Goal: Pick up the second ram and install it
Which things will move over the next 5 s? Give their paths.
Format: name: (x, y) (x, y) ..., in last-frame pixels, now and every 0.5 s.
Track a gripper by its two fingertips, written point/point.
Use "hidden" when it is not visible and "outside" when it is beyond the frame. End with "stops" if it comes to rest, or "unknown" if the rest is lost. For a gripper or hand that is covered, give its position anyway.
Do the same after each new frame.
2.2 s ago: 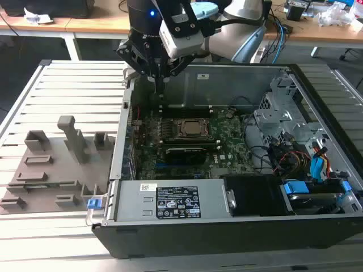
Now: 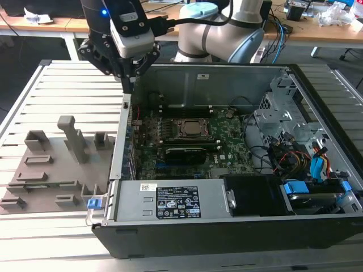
robot gripper: (126, 93)/(130, 93) (119, 93)/(123, 93) (113, 93)/(117, 93) (106, 93)/(110, 93) (98, 93)/(102, 93) (90, 93)/(94, 93) (81, 93)/(85, 93) (72, 93)/(76, 93) (63, 93)/(67, 93) (53, 93)/(57, 93) (43, 93)/(47, 93)

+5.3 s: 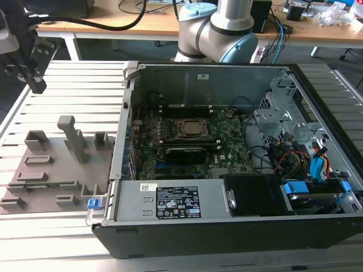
robot gripper: (36, 93)/(40, 93) (29, 93)/(33, 93) (22, 93)/(26, 93) (14, 94)/(18, 94) outside outside outside outside outside outside outside

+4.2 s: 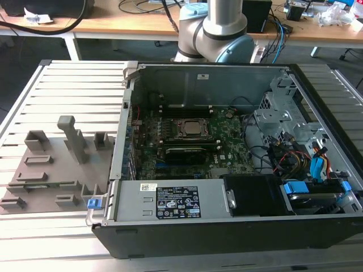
robot gripper: outside outside outside outside outside (19, 99)/(23, 99) (23, 101)/(27, 101) (21, 107)/(25, 107) (16, 116)/(20, 116) stops

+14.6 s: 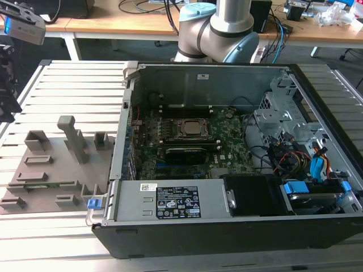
robot gripper: (10, 122)/(18, 112) (11, 125)/(20, 114) (13, 127)/(21, 117) (15, 130)/(23, 120) (16, 133)/(24, 122) (18, 135)/(26, 125) (19, 137)/(27, 127) (21, 139)/(28, 129) (22, 141)/(30, 131) (24, 143)/(32, 133) (26, 146)/(34, 135)

